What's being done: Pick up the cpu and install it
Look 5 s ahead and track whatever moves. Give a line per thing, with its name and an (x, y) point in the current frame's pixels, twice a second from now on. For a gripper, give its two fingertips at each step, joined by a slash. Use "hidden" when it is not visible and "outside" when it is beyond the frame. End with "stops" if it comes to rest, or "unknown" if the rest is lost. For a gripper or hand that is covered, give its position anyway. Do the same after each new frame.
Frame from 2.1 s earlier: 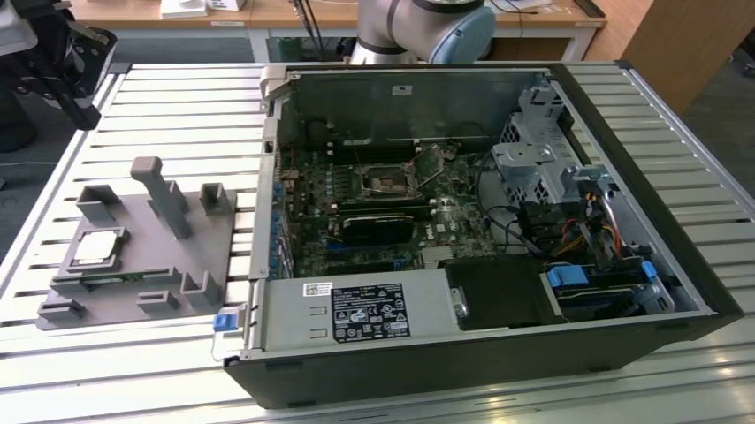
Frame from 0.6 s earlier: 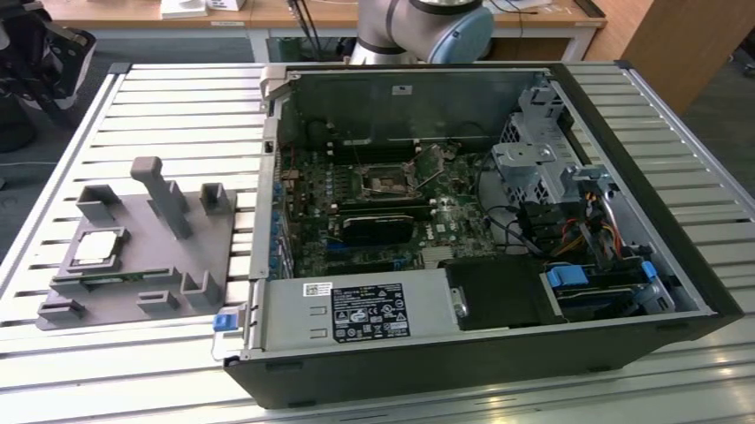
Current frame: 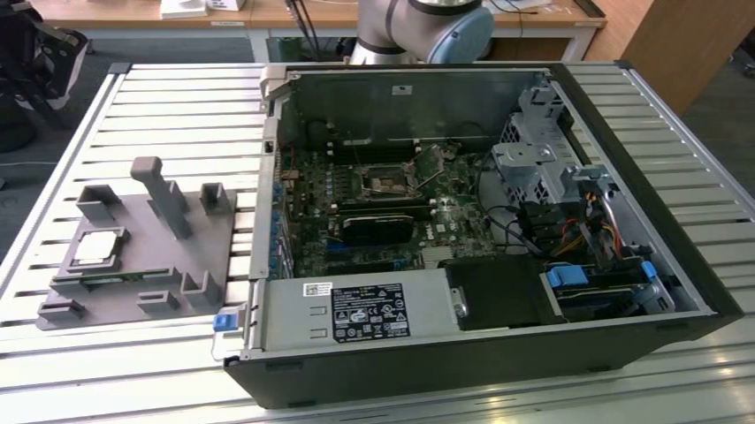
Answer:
gripper: (72, 159)/(71, 159) (66, 160)/(66, 160) (61, 160)/(61, 160) (56, 161)/(56, 161) (51, 161)/(51, 161) (46, 162)/(46, 162) (38, 163)/(37, 163) (28, 166)/(27, 166) (19, 172)/(18, 172) (13, 175)/(12, 175) (10, 176)/(10, 176)

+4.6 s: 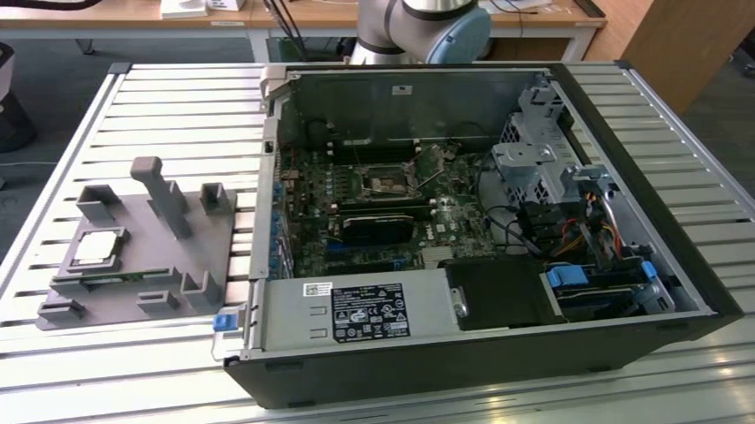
gripper: (12, 175)/(12, 175) (10, 176)/(9, 176) (9, 177)/(8, 177) (10, 178)/(9, 178) (12, 180)/(11, 180) (14, 182)/(14, 182) (15, 184)/(15, 184) (18, 186)/(17, 186) (21, 189)/(20, 189) (24, 192)/(23, 192) (26, 195)/(26, 195)

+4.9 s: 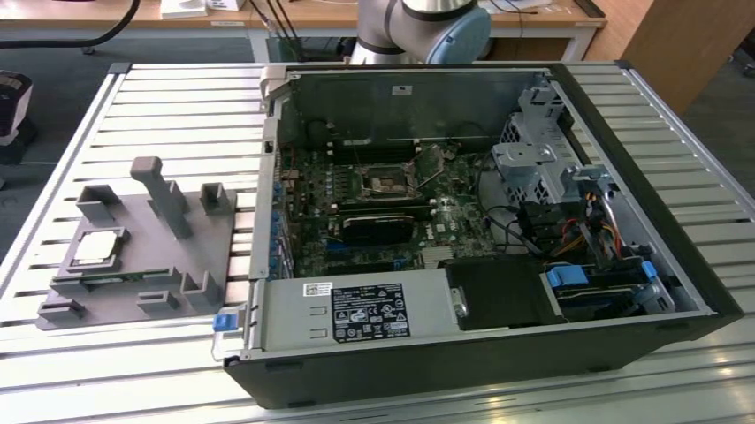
gripper: (26, 194)/(25, 194) (29, 197)/(28, 197) (31, 199)/(30, 199) (32, 200)/(31, 200) (33, 201)/(32, 201) (33, 203)/(33, 203) (35, 205)/(34, 205) (37, 207)/(37, 207) (47, 209)/(32, 210) (57, 211)/(25, 211) (66, 212)/(18, 213)

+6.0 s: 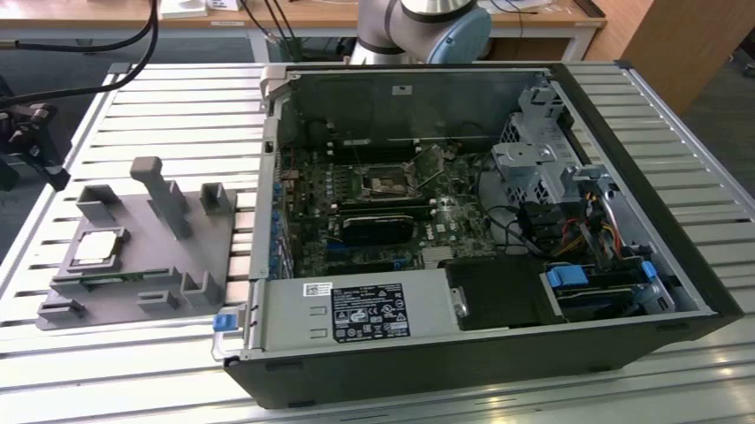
gripper: (70, 216)/(23, 217) (72, 219)/(25, 219) (74, 221)/(28, 221) (75, 222)/(30, 223) (78, 225)/(33, 226) (82, 230)/(37, 232) (86, 235)/(42, 236) (90, 239)/(46, 240) stops

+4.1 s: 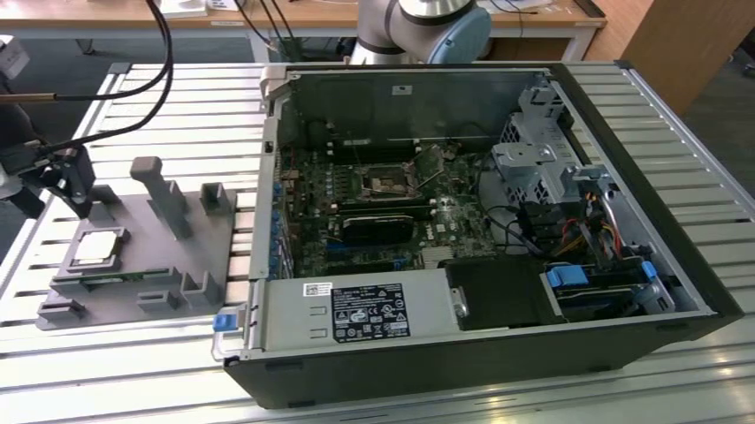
gripper: (92, 240)/(48, 242) (93, 242)/(50, 243) (94, 243)/(51, 244) (95, 243)/(52, 245) (96, 244)/(53, 246) (97, 246)/(54, 248) (100, 248)/(58, 250) (106, 251)/(65, 253) (108, 252)/(67, 255) (110, 254)/(68, 257) (115, 257)/(69, 261)

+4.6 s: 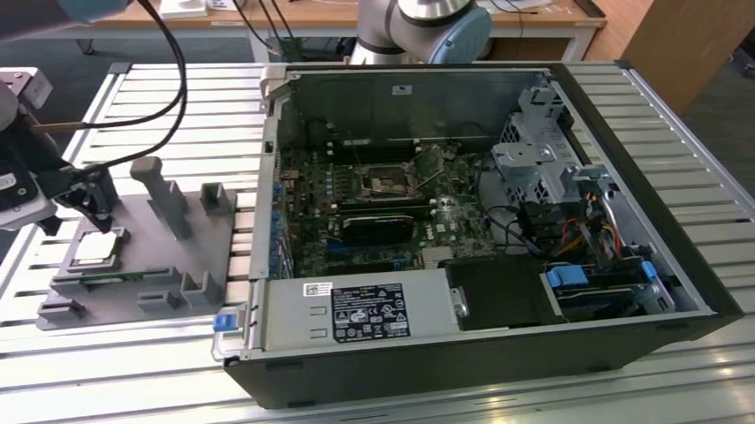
gripper: (111, 255)/(69, 258) (116, 258)/(69, 262) (118, 262)/(72, 267) (119, 263)/(73, 269) (120, 265)/(74, 270) (121, 266)/(76, 271) (122, 267)/(77, 272) stops

